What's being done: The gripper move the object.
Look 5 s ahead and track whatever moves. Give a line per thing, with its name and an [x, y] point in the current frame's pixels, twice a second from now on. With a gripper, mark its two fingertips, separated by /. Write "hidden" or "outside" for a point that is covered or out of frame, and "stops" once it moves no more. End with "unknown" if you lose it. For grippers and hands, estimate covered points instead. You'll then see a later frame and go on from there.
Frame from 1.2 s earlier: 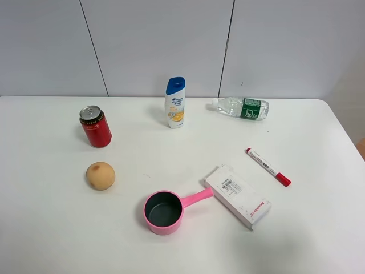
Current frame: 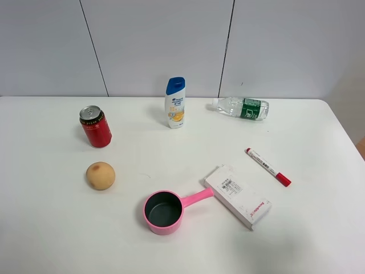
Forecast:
red soda can: [95, 126] [95, 126] [95, 126] [95, 126] [95, 126] [95, 126] [95, 126] [95, 126] [95, 126] [94, 127] [108, 129]
black robot gripper: outside [0, 152]/[10, 151] [0, 123]/[22, 123] [15, 103]/[48, 104] [41, 104]/[78, 105] [61, 108]/[99, 109] [69, 116]/[106, 116] [74, 121]/[110, 123] [78, 122]/[108, 123] [79, 123]/[106, 125] [93, 123]/[120, 127]

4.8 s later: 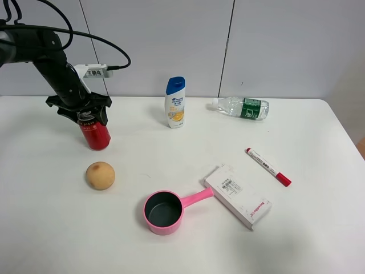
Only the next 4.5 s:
red soda can: [94, 128] [123, 131] [154, 149] [160, 158] [164, 165] [167, 167] [170, 169] stops
black robot gripper: [79, 123]/[106, 126] [109, 123]/[136, 129] [140, 136]/[167, 148] [146, 146]/[173, 158] [150, 153]/[177, 164] [155, 152]/[184, 164] [159, 151]/[190, 164] outside outside outside

